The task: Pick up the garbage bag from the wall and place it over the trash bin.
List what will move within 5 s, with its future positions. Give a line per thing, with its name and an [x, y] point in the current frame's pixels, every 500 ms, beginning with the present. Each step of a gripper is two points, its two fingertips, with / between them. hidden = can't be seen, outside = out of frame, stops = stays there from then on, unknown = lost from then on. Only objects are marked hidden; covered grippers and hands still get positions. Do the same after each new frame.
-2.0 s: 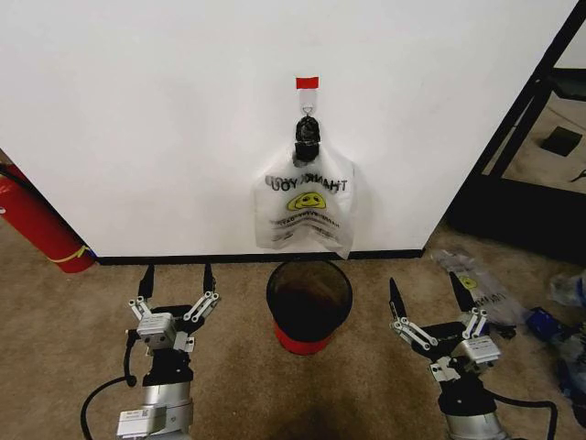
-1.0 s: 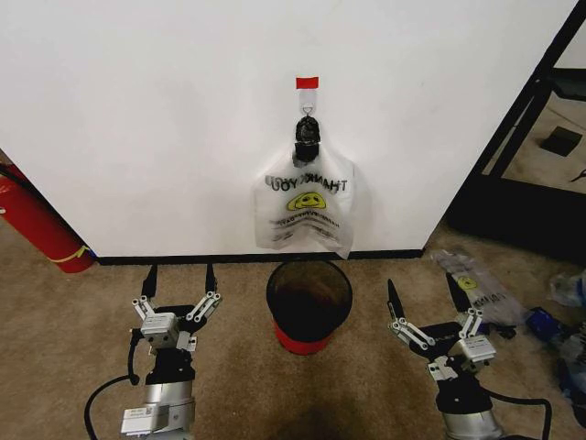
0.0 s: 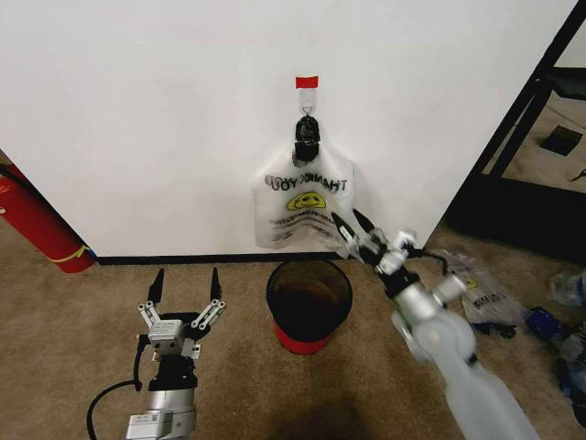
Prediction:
translucent plastic bag with blue handles: [305, 196] [305, 196] [305, 196] [305, 196] [305, 196] [305, 196] [305, 196] [305, 196] [309, 191] [316, 201] [323, 223]
robot's right gripper: [354, 213]/[338, 218] [327, 179]/[314, 177] [322, 162]/[308, 159] [314, 156]/[299, 152] [311, 152]/[296, 149] [309, 150]/[303, 149] [308, 149]/[307, 149] [313, 158]/[313, 158] [310, 202]/[310, 202] [315, 260]/[315, 260] [324, 295]/[324, 295]

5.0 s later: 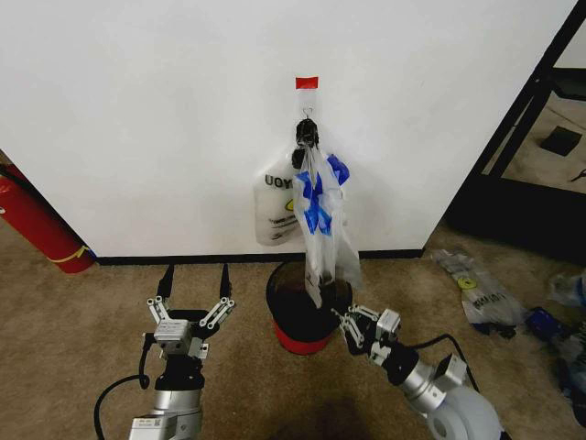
translucent plastic bag with blue handles: [323, 223] [325, 230] [326, 236] [331, 236] [332, 235] [338, 228] [339, 228] [338, 227] [332, 225] [309, 220] [306, 219]
robot's left gripper: [175, 266]/[223, 266] [173, 265]/[221, 266] [174, 266]/[223, 267] [172, 267]/[220, 267] [184, 267]/[229, 265] [257, 240]/[294, 242] [323, 228]/[352, 226] [321, 230]/[334, 229] [322, 226]/[322, 226] [306, 216]/[306, 216] [305, 223]/[305, 223]
robot's right gripper: [324, 295]/[324, 295] [323, 323]/[322, 323] [336, 346]/[336, 346] [354, 352]/[354, 352] [356, 331]/[356, 331] [362, 295]/[362, 295] [366, 296]/[365, 296] [368, 293]/[368, 293] [370, 290]/[370, 290] [395, 288]/[383, 293] [401, 238]/[369, 261]

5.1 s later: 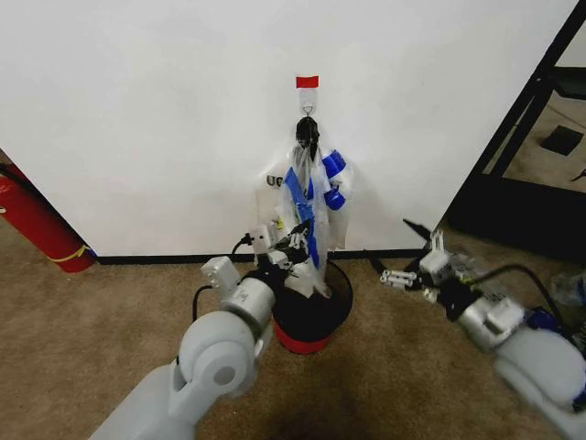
translucent plastic bag with blue handles: [306, 219] [315, 222] [311, 219] [306, 217] [304, 215] [305, 216] [306, 217] [305, 217] [307, 232] [307, 262] [311, 259]
robot's left gripper: [308, 222]/[308, 222] [322, 219]/[322, 219] [316, 219]/[316, 219] [311, 217]/[311, 216] [314, 218]/[314, 218] [310, 219]/[310, 218] [302, 215]/[302, 215] [266, 222]/[267, 222] [265, 254]/[265, 254] [265, 260]/[265, 260] [263, 263]/[263, 263]
robot's right gripper: [401, 223]/[368, 251] [381, 225]/[358, 262] [340, 214]/[322, 252] [324, 224]/[309, 259] [307, 229]/[300, 251] [301, 235]/[299, 241] [326, 227]/[326, 227] [338, 214]/[338, 214] [354, 258]/[354, 258] [358, 264]/[358, 264] [370, 245]/[370, 245]

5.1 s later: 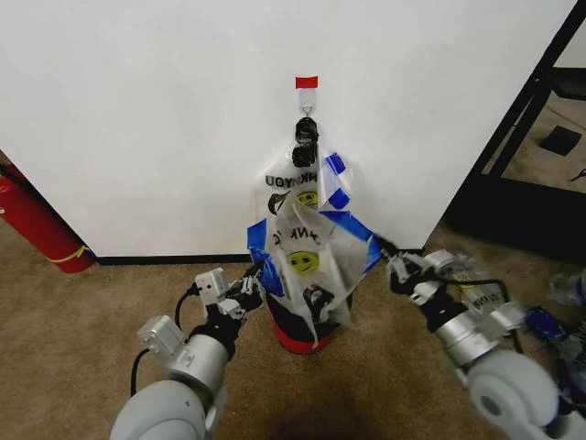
translucent plastic bag with blue handles: [311, 258] [315, 251] [306, 250] [311, 261] [316, 273] [319, 287] [317, 302] [318, 311] [317, 314] stops
robot's left gripper: [261, 261]/[261, 261] [264, 234]/[264, 234] [257, 252]/[257, 252] [261, 286]/[261, 286] [256, 296]/[256, 296] [260, 319]/[260, 319] [255, 334]/[255, 334] [255, 350]/[255, 350] [251, 355]/[251, 355] [250, 348]/[250, 348] [240, 349]/[250, 349]
robot's right gripper: [379, 235]/[379, 235] [379, 223]/[379, 223] [362, 241]/[362, 241] [362, 277]/[362, 277] [378, 289]/[378, 289] [381, 304]/[380, 304] [384, 312]/[384, 312] [375, 314]/[374, 314] [377, 307]/[377, 307] [372, 296]/[372, 296] [386, 291]/[372, 295]

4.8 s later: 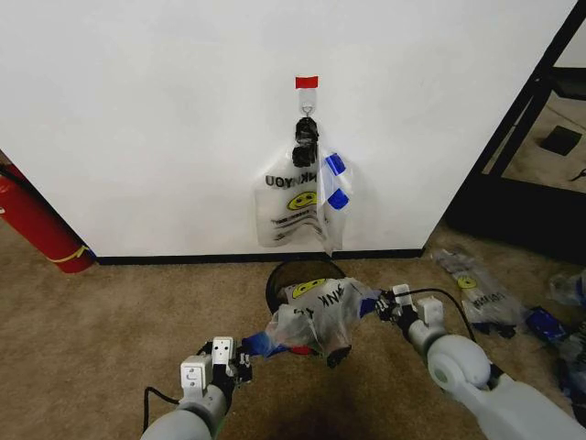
translucent plastic bag with blue handles: [315, 317] [313, 318] [311, 318] [313, 318] [315, 319] [316, 320] [317, 321] [318, 323] [307, 308] [305, 307] [302, 306]
black and red trash bin: [309, 305] [309, 305] [309, 305] [309, 305] [309, 305] [309, 305] [310, 305] [311, 304] [288, 299] [282, 301] [276, 302]
robot's left gripper: [247, 346]/[248, 346] [228, 368]/[253, 369] [226, 364]/[269, 370] [223, 332]/[267, 343] [231, 289]/[274, 302] [249, 253]/[285, 261] [274, 267]/[294, 271] [280, 273]/[284, 274] [253, 279]/[254, 279] [247, 298]/[248, 298] [241, 304]/[242, 304]
robot's right gripper: [379, 292]/[372, 294] [397, 288]/[373, 302] [394, 287]/[367, 312] [403, 287]/[378, 318] [402, 294]/[381, 331] [453, 295]/[421, 329] [493, 294]/[452, 325] [505, 287]/[461, 315] [498, 286]/[455, 310] [472, 289]/[434, 312] [470, 292]/[432, 315]

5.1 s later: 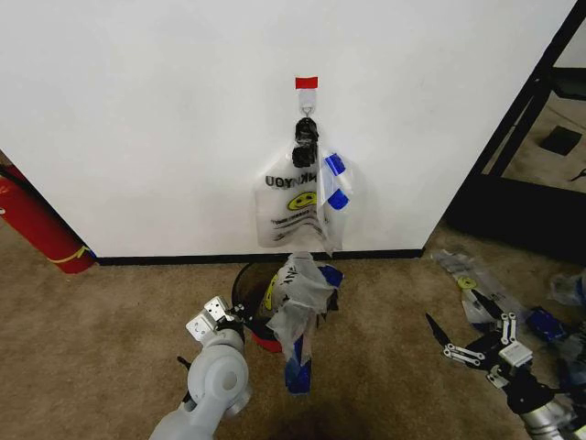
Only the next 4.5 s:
robot's left gripper: [239, 305]/[240, 304] [232, 305]/[241, 298] [218, 276]/[249, 265] [266, 288]/[303, 316] [310, 283]/[341, 319] [312, 281]/[335, 312] [317, 290]/[329, 308] [317, 286]/[317, 286] [285, 277]/[286, 277] [298, 280]/[298, 280]
robot's right gripper: [470, 293]/[431, 316] [469, 291]/[430, 315] [468, 293]/[428, 314] [466, 292]/[424, 308] [463, 293]/[422, 307] [466, 297]/[425, 309] [469, 297]/[428, 309] [469, 297]/[428, 309] [427, 296]/[389, 304] [381, 292]/[349, 292]

